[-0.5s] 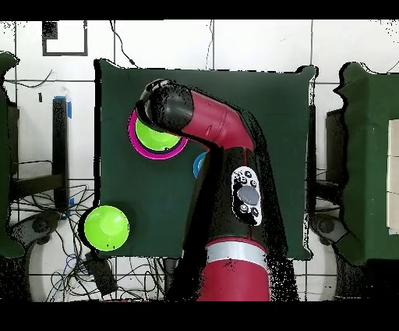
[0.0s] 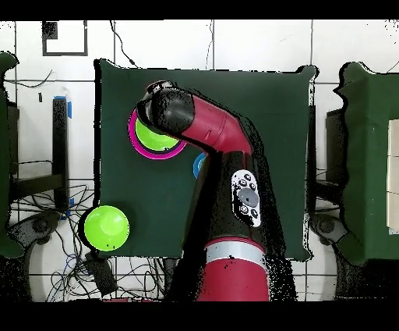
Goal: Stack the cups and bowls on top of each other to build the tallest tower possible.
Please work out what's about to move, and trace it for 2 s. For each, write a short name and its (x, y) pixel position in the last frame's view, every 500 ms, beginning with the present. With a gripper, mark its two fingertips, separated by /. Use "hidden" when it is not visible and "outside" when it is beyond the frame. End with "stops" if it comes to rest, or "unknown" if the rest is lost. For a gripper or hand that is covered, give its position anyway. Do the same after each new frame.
robot gripper: (156, 121)/(160, 107) (156, 124)/(160, 110) (158, 124)/(161, 110) (186, 126)/(190, 113) (211, 135)/(215, 122)

